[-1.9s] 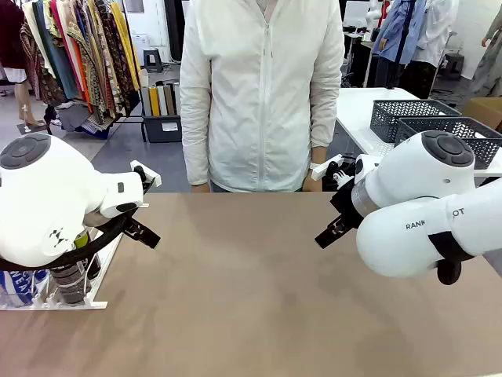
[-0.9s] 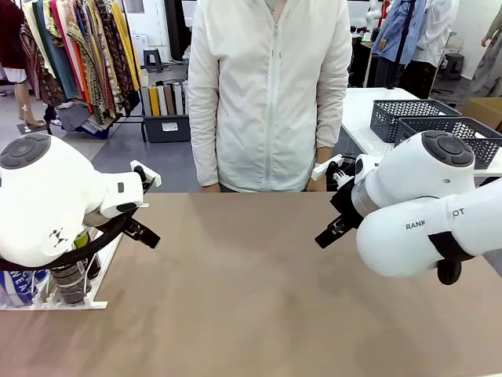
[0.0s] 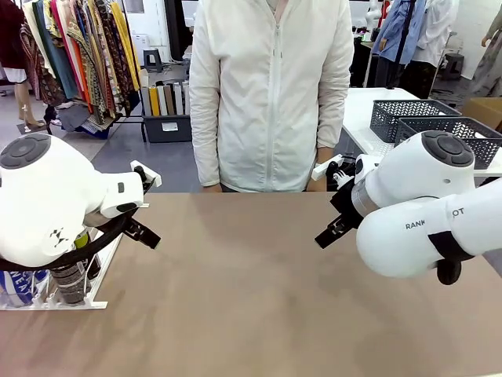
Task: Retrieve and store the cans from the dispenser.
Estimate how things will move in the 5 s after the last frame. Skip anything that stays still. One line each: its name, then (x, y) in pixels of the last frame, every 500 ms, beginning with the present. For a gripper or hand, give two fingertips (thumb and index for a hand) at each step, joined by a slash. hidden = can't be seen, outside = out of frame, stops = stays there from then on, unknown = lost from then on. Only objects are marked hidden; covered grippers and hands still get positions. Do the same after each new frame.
dark gray plastic basket: (449, 143) (449, 143) (449, 143) (449, 143) (449, 143) (456, 159) (440, 196) (404, 240) stops
hand on the left: (221, 201)/(216, 210) (220, 202)/(214, 211) (248, 195)/(245, 204) (321, 176)/(323, 185) (397, 146)/(406, 158) (417, 143)/(428, 156) (385, 161)/(390, 177) (344, 181)/(340, 201) (289, 190)/(285, 206) (233, 198)/(229, 210) (202, 203)/(197, 213)
hand on the right: (307, 196)/(312, 206) (308, 192)/(313, 201) (321, 177)/(328, 183) (352, 147)/(366, 143) (385, 128)/(397, 126) (415, 128)/(427, 132) (419, 152)/(430, 156) (406, 185)/(413, 184) (358, 189)/(365, 192) (311, 193)/(317, 200) (285, 195)/(291, 205)
robot's left gripper: (157, 246)/(131, 229) (168, 243)/(142, 240) (25, 156)/(25, 184) outside outside outside outside outside outside (8, 238)/outside (14, 251)/outside
robot's right gripper: (345, 224)/(319, 243) (326, 238)/(300, 239) (431, 184)/(434, 153) outside outside stops

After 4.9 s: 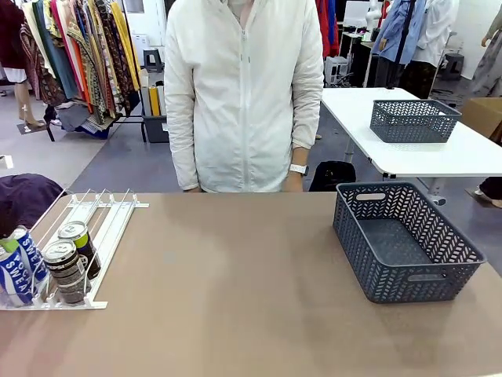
blue Pocari Sweat can: (13, 275) (13, 276) (12, 276) (12, 276) (12, 276) (5, 252) (1, 192) (1, 196) (88, 188) (178, 202) (235, 241)
blue Pocari Sweat can: (25, 256) (25, 256) (25, 256) (25, 256) (25, 256) (26, 254) (13, 275) stops
hand on the left: (202, 203)/(197, 213) (201, 204)/(197, 213) (201, 204)/(196, 214) (205, 204)/(201, 214) (209, 200)/(205, 210) (225, 199)/(220, 209) (255, 195)/(249, 205) (250, 191)/(246, 200) (247, 194)/(242, 203) stops
hand on the right: (284, 196)/(289, 205) (289, 194)/(295, 203) (295, 192)/(301, 201) (300, 189)/(305, 196) (303, 188)/(307, 194) (312, 190)/(317, 197) (337, 195)/(342, 204) (330, 197)/(335, 207) (326, 195)/(331, 205) stops
robot's left gripper: (12, 250)/outside (21, 256)/outside (23, 261)/outside (17, 266)/outside (17, 266)/outside (1, 240)/outside outside outside (29, 177)/(3, 176) (208, 193)/(190, 186) (245, 247)/(229, 234)

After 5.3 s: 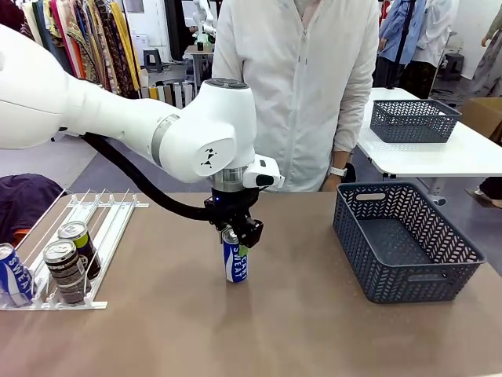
blue Pocari Sweat can: (235, 255) (232, 258) (232, 258) (232, 258) (258, 243) (334, 213) (390, 203) (390, 206) stops
hand on the left: outside outside outside (255, 201)/(246, 212) (272, 216)/(262, 229) (342, 186)/(340, 199) (373, 185)/(378, 195) (304, 190)/(304, 200) (236, 196)/(231, 205) (209, 202)/(205, 212) (208, 205)/(203, 214)
hand on the right: (322, 194)/(326, 203) (320, 194)/(325, 203) (318, 195)/(323, 204) (318, 193)/(324, 202) (320, 189)/(325, 197) (320, 187)/(325, 195) (318, 188)/(323, 196) (311, 190)/(316, 199) (303, 193)/(309, 202) stops
robot's left gripper: (243, 253)/(227, 241) (245, 252)/(223, 236) (252, 221)/(222, 204) (164, 164)/(136, 158) outside outside outside outside outside (9, 210)/outside (20, 251)/outside

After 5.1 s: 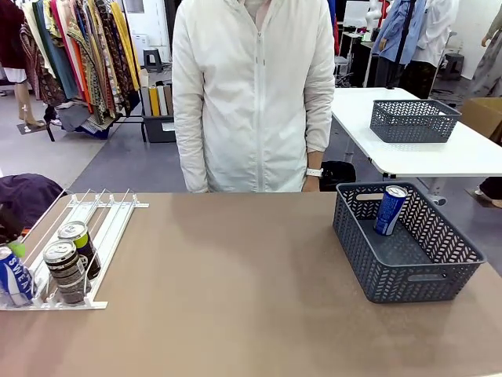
hand on the left: (209, 205)/(204, 214) (212, 205)/(207, 214) (223, 204)/(218, 213) (235, 202)/(229, 212) stops
hand on the right: (302, 196)/(307, 206) (304, 196)/(310, 205) (312, 196)/(318, 205) (321, 196)/(326, 206) stops
robot's left gripper: (21, 255)/outside (29, 264)/outside (29, 266)/outside (21, 274)/outside (18, 273)/outside (5, 272)/(4, 272) (7, 275)/(1, 276) (18, 271)/outside (20, 258)/outside (19, 247)/outside (30, 258)/outside

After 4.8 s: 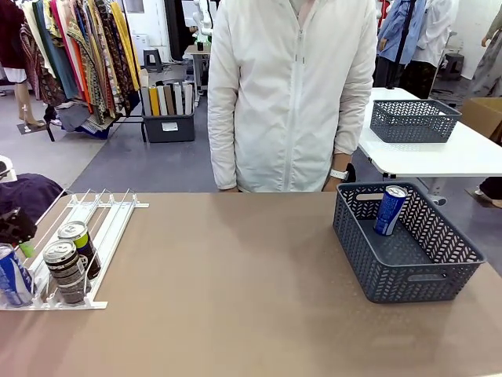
blue Pocari Sweat can: (13, 276) (13, 276) (13, 276) (8, 255) (2, 229) hidden (0, 209) (17, 177) (166, 181) (248, 225) (258, 240)
robot's left gripper: (28, 255)/outside (29, 258)/outside (22, 261)/outside (21, 257)/outside outside outside outside (22, 154)/outside (182, 168)/(155, 173) (265, 220)/(241, 218) (271, 231)/(248, 227)

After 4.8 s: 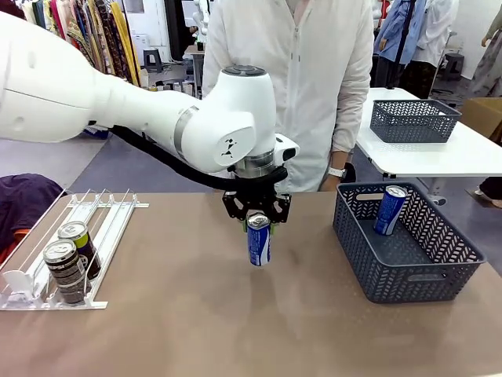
blue Pocari Sweat can: (259, 240) (258, 242) (257, 245) (256, 247) (256, 247) (261, 246) (335, 220) (364, 210) stops
hand on the left: outside outside outside (253, 185)/(248, 194) (264, 178)/(262, 188) (275, 232)/(263, 241) (351, 204)/(344, 216) (341, 171)/(339, 182) (263, 180)/(260, 189) (241, 194)/(236, 204) (252, 197)/(246, 207)
hand on the right: (320, 196)/(325, 205) (319, 195)/(324, 204) (317, 195)/(323, 205) (315, 196)/(320, 205) (314, 196)/(319, 205) (319, 189)/(325, 198) (319, 186)/(324, 195) (313, 186)/(318, 195) (308, 189)/(314, 197) (318, 188)/(324, 195) (331, 190)/(336, 199)
robot's left gripper: (272, 232)/(249, 228) (271, 233)/(248, 229) (277, 232)/(243, 228) (273, 202)/(233, 203) (182, 158)/(151, 177) (34, 162)/(28, 201) (10, 166)/(13, 208) (14, 163)/(16, 205) (13, 163)/(15, 205) (46, 178)/(28, 210) (49, 217)/(2, 218)

